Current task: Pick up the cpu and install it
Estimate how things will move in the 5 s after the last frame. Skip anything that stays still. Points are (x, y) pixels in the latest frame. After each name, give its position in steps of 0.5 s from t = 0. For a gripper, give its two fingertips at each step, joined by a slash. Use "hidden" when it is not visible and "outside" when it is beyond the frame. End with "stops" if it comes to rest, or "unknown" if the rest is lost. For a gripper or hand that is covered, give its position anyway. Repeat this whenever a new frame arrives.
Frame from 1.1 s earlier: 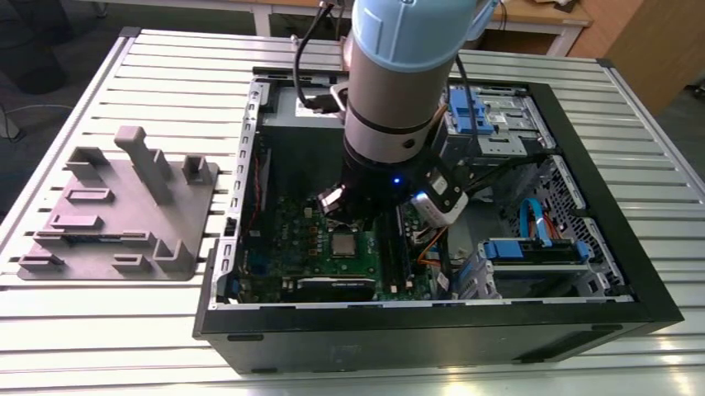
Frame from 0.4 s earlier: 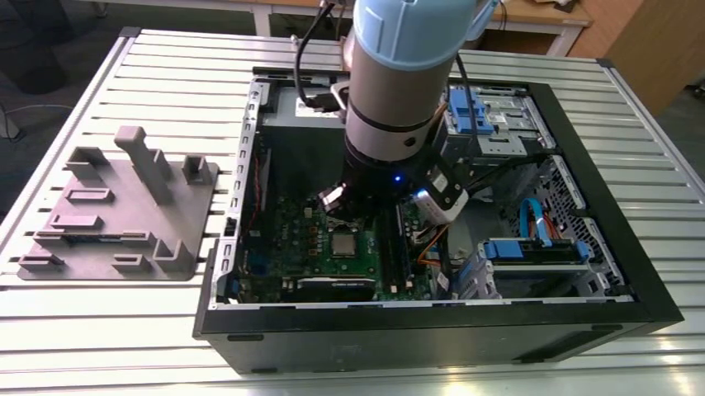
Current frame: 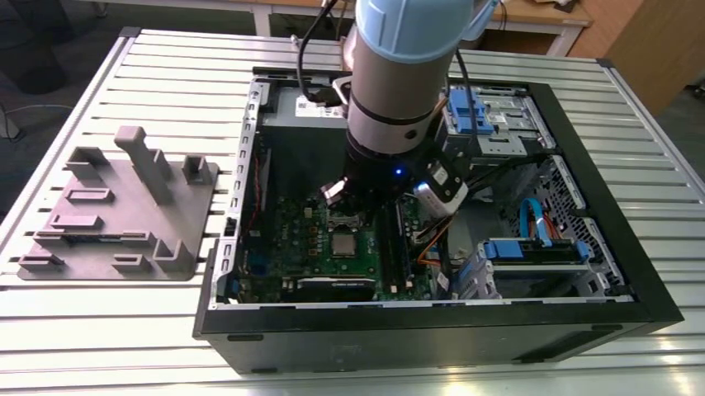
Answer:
gripper: (369, 226)/(369, 227) (371, 223)/(371, 223) (373, 220)/(373, 220) (375, 216)/(374, 216) (376, 212)/(376, 212) (379, 210)/(378, 210) stops

